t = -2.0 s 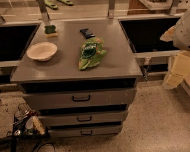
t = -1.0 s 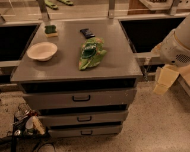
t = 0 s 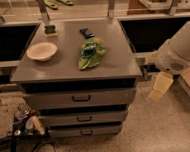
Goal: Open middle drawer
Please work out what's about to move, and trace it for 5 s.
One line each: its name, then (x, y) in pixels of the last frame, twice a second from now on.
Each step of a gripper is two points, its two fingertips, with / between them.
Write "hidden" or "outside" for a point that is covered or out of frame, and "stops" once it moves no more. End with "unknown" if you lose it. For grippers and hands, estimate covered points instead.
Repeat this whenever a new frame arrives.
robot gripper: (146, 60)/(153, 99) (140, 69)/(147, 110) (136, 77)/(144, 118) (133, 83)/(142, 123) (130, 86)/(141, 125) (128, 88)/(139, 127) (129, 88)/(138, 128) (131, 89)/(136, 131) (131, 91)/(135, 132) (129, 95)/(133, 134) (125, 101)/(129, 138)

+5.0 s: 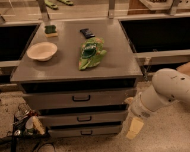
robot gripper: (125, 101)/(129, 138) (121, 104)/(126, 140) (122, 105)/(124, 141) (122, 105)/(121, 141) (121, 107)/(119, 142) (119, 110)/(118, 145) (115, 116)/(113, 148) (115, 116)/(112, 147) (116, 115)/(110, 145) (116, 114)/(109, 143) (115, 112)/(107, 140)

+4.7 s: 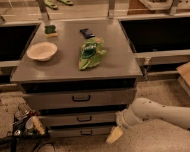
gray drawer with black handle: (84, 116) (84, 116) (84, 116) (84, 116) (84, 116) (84, 116) (84, 116) (84, 116) (84, 117) (84, 118) (84, 121)
robot gripper: (116, 113)/(108, 142) (115, 112)/(107, 139) (115, 110)/(105, 137) (109, 109)/(99, 135) (103, 108)/(93, 133) (103, 108)/(93, 133) (103, 108)/(93, 132) (101, 109)/(92, 134) (101, 110)/(92, 136) (101, 111)/(93, 138) (102, 117)/(98, 144)

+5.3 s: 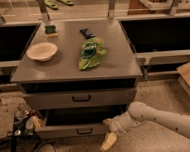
robot gripper: (103, 121)/(102, 149) (104, 120)/(102, 148) (104, 118)/(100, 145) (103, 119)/(98, 146) (100, 120)/(96, 147) (99, 121)/(98, 149) (99, 124)/(100, 151) (100, 121)/(98, 150) (100, 118)/(94, 146) (99, 119)/(94, 147) (98, 120)/(94, 148)

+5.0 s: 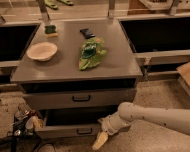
robot gripper: (98, 120)/(94, 148) (97, 121)/(94, 150) (96, 122)/(93, 151) (95, 123)/(93, 151) (95, 126)/(97, 151) (95, 129)/(101, 151) (96, 129)/(102, 151) (99, 128)/(101, 151) (100, 127)/(100, 151) (99, 125)/(97, 151) (96, 124)/(93, 151)

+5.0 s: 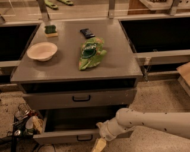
robot gripper: (96, 124)/(93, 151) (96, 125)/(94, 151) (95, 127)/(94, 151) (95, 130)/(97, 151) (95, 133)/(100, 151) (96, 135)/(102, 151) (98, 132)/(102, 151) (99, 131)/(101, 151) (98, 129)/(99, 151) (91, 128)/(91, 151) (90, 129)/(91, 151)

